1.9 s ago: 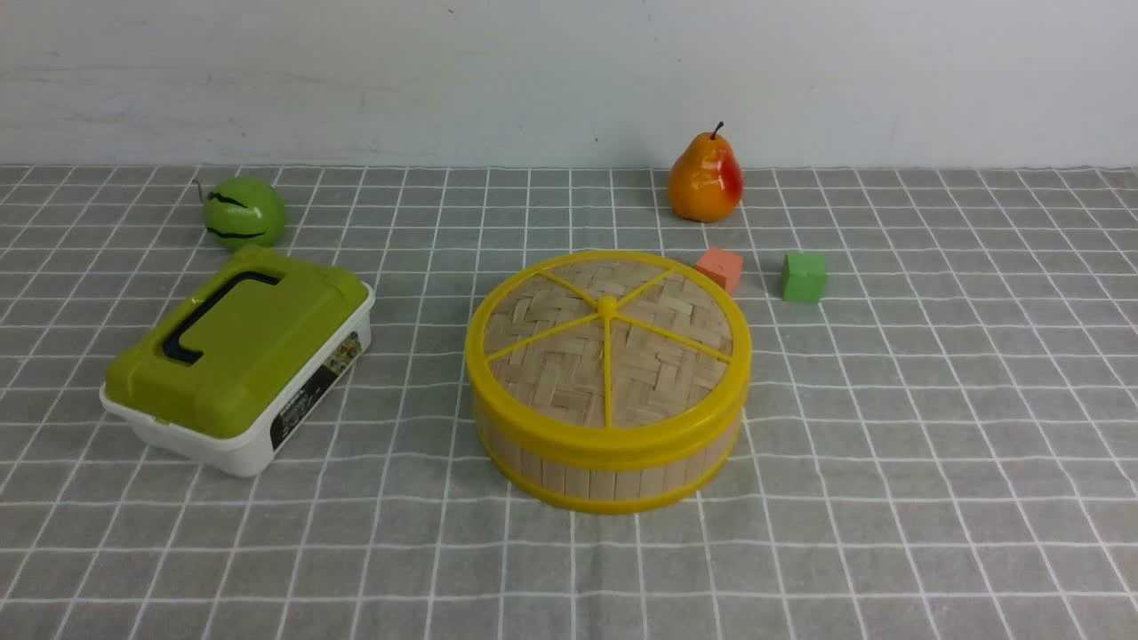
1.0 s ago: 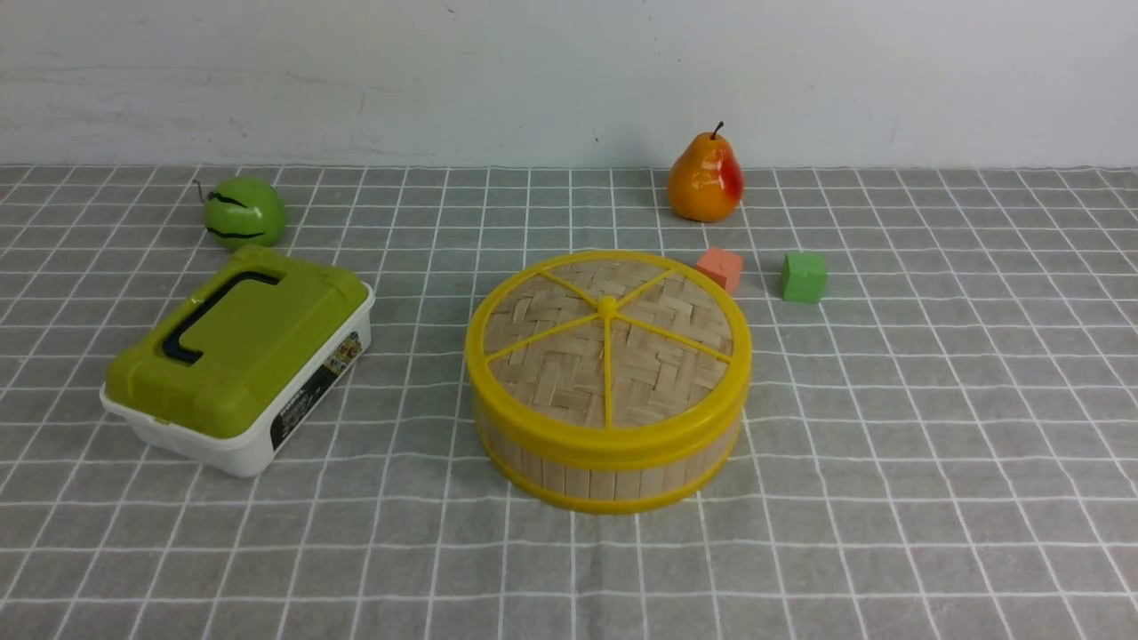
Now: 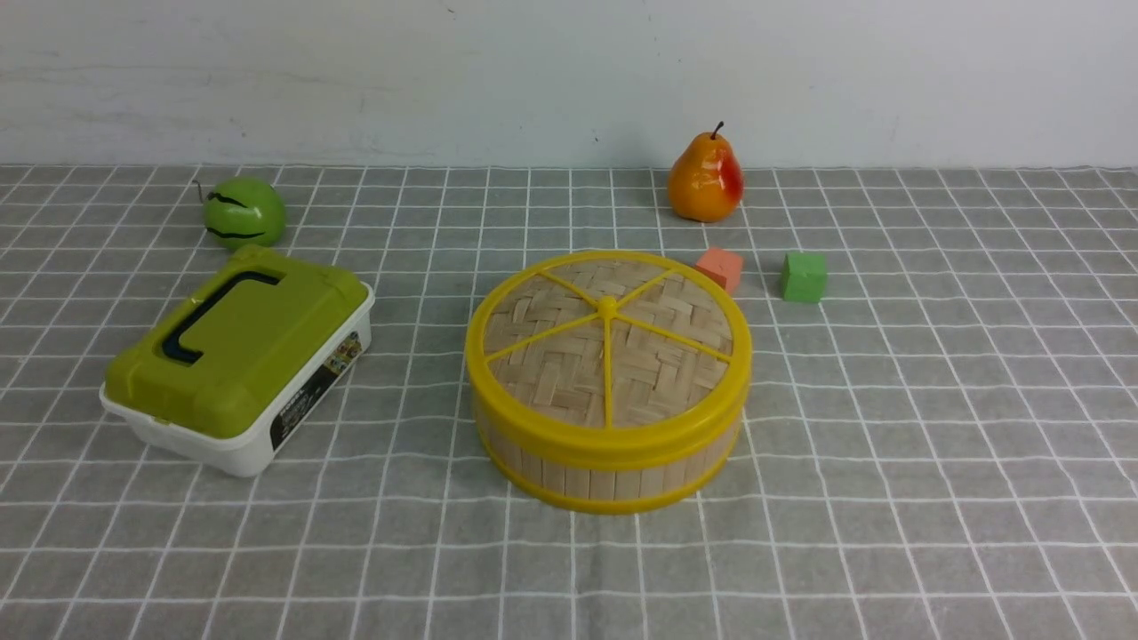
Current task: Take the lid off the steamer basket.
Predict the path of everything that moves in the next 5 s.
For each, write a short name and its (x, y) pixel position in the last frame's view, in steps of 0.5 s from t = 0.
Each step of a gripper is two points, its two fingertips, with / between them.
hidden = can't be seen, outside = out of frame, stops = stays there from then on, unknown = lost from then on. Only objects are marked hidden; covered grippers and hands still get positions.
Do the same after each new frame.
yellow-rimmed woven steamer lid: (608, 354) (608, 354) (608, 354) (608, 354) (608, 354) (608, 354) (608, 354) (608, 354) (608, 354) (740, 247) (882, 176)
robot's right gripper: outside outside outside outside outside (782, 189)/(786, 187) (589, 284)/(628, 261) (581, 297)/(631, 266) (595, 305)/(605, 299) (609, 158)/(622, 152) (964, 108)/(981, 101)

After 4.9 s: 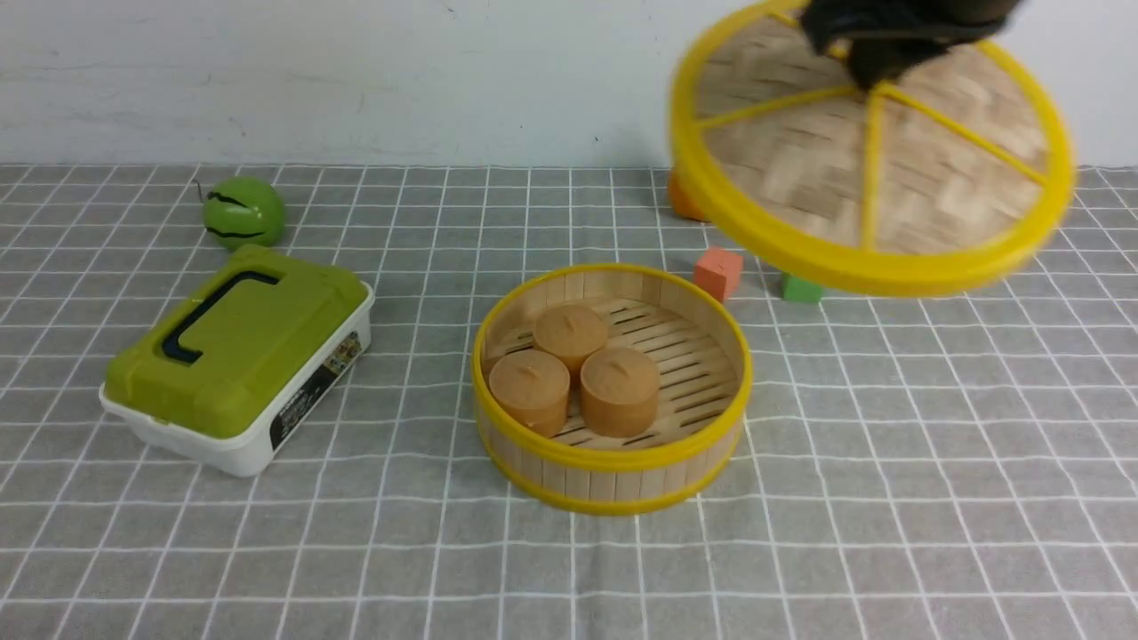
yellow-rimmed woven steamer lid: (871, 140) (923, 317) (916, 409) (910, 423) stops
robot's right gripper: (873, 73)/(889, 67) (991, 313)/(1006, 310) (909, 358)/(924, 356) (981, 250)/(1058, 234) outside outside outside outside outside stops

